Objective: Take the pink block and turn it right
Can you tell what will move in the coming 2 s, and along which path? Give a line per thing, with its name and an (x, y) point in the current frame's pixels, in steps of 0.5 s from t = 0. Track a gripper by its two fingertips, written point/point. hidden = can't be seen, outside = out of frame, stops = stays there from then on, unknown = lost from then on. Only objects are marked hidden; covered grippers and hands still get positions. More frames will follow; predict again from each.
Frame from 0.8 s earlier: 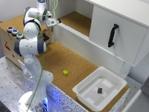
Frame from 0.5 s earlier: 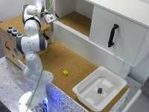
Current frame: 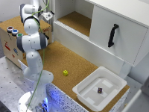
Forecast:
gripper: (39, 24)/(34, 28) (36, 24)/(32, 29) (37, 25)/(32, 29) stops

